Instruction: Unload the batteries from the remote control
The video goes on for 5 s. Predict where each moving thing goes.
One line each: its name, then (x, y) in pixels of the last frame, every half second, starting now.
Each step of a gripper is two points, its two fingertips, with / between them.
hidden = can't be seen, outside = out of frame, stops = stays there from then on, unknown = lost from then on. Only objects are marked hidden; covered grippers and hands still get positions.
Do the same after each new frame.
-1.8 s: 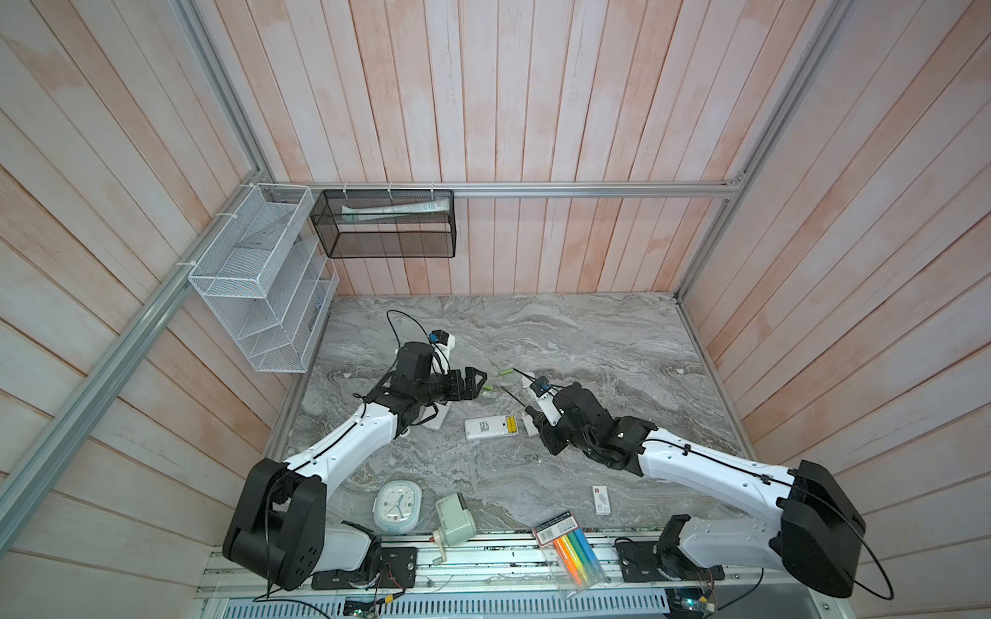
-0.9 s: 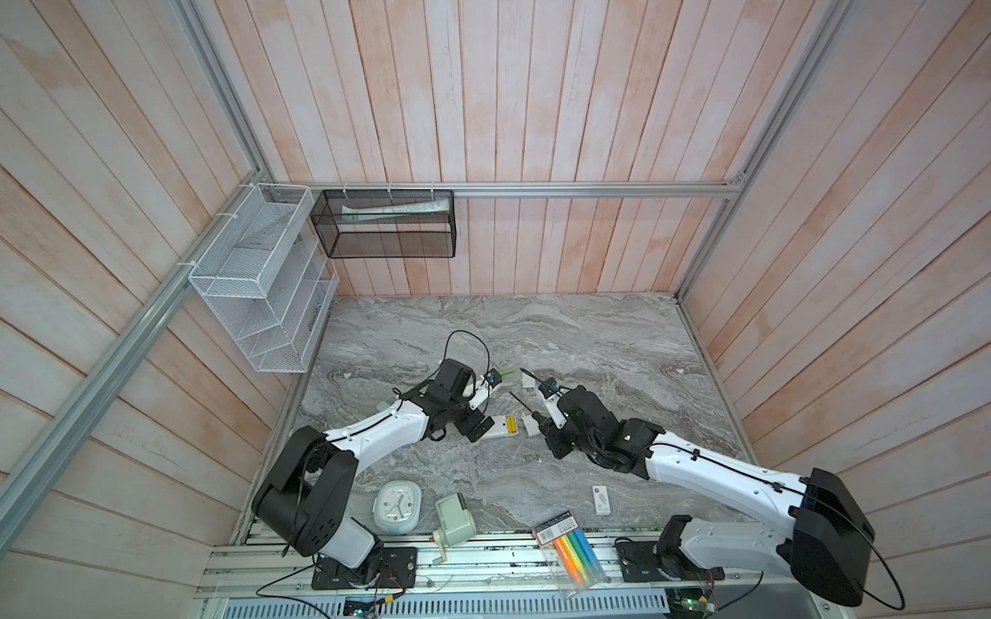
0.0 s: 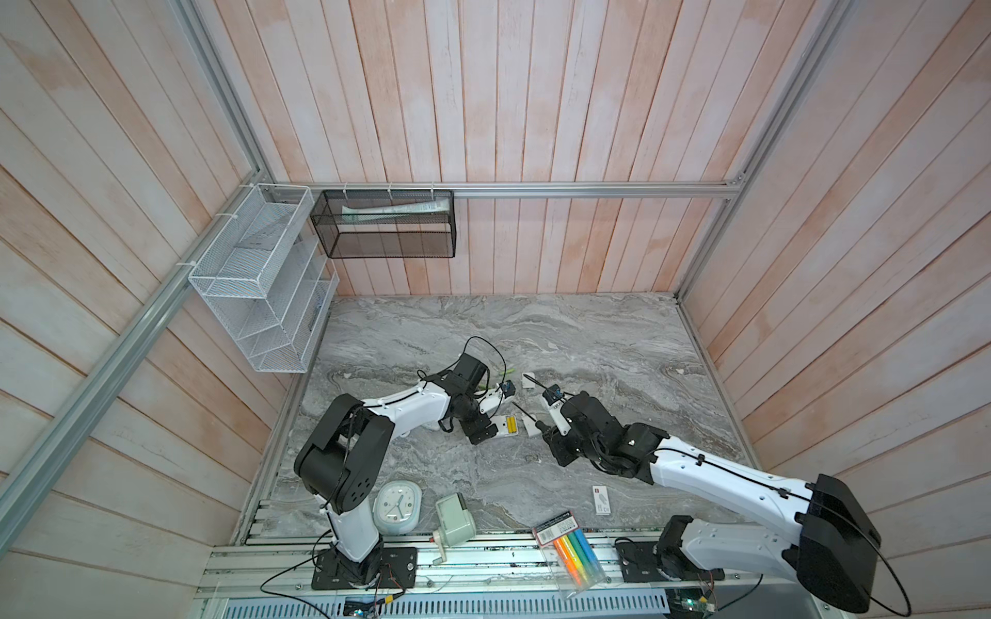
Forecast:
black and yellow screwdriver: (539, 424) (538, 426) (537, 429) (536, 432) (535, 435) (534, 437) stops
right gripper: (536, 426)/(542, 421) (535, 427)/(541, 423) (534, 430)/(540, 426) (534, 434)/(540, 429) (534, 437)/(540, 432) (533, 439)/(539, 435) (533, 442)/(539, 437) (533, 443)/(539, 438) (532, 445)/(539, 440) (531, 449)/(538, 444) (530, 453)/(538, 447)

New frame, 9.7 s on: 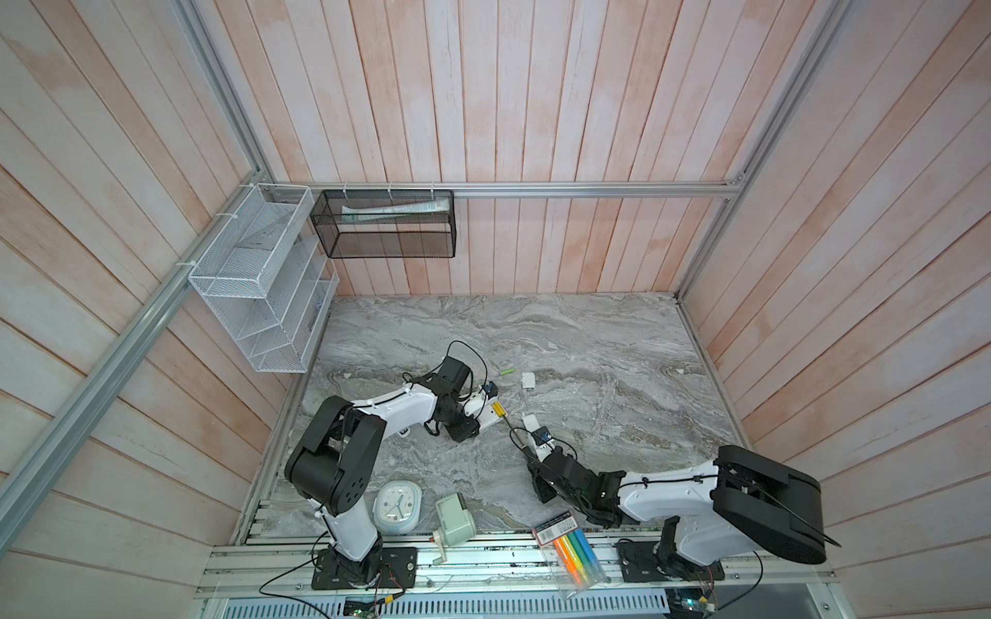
right gripper: (522, 450)/(530, 446) (522, 446)/(530, 443) (521, 447)/(529, 443) (515, 448)/(522, 444) (511, 443)/(519, 438) (511, 438)/(519, 435) (514, 439)/(522, 435) (512, 442)/(520, 437) stops

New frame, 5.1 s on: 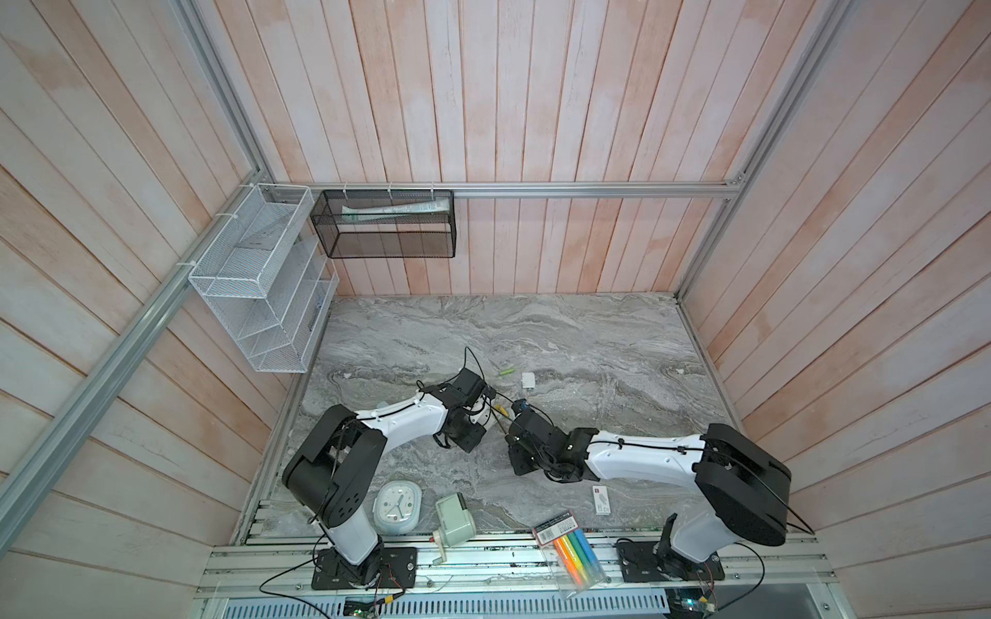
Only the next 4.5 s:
black and yellow screwdriver: (509, 439) (513, 438) (513, 435) (522, 413) (547, 415) (567, 419) stops
yellow battery: (495, 412) (495, 410) (499, 409) (495, 388) (495, 393) stops
left gripper: (486, 432)/(468, 452) (486, 432)/(468, 452) (486, 430)/(468, 452) (483, 430)/(466, 450) (486, 429)/(469, 450) (483, 423)/(468, 447) (453, 404)/(444, 429) (423, 385)/(421, 411) (410, 376)/(411, 404) (409, 373)/(409, 405)
right gripper: (505, 439)/(513, 435) (508, 439)/(516, 435) (508, 433)/(516, 430) (519, 416)/(526, 413) (544, 416)/(551, 413) (565, 416)/(573, 413) (581, 408)/(586, 396) (596, 399)/(600, 378) (609, 401)/(612, 375) (620, 410)/(623, 380)

